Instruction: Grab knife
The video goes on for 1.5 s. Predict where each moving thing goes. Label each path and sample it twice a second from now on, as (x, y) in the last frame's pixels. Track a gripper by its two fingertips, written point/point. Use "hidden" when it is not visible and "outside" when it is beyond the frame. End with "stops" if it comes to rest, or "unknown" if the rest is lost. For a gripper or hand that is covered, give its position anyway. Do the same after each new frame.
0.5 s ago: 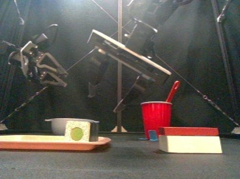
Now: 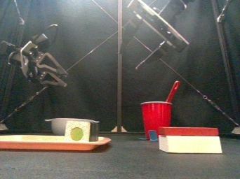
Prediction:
right gripper: (120, 53)/(136, 69) (151, 63)/(169, 73) (163, 80)/(181, 87) (162, 89)/(179, 96)

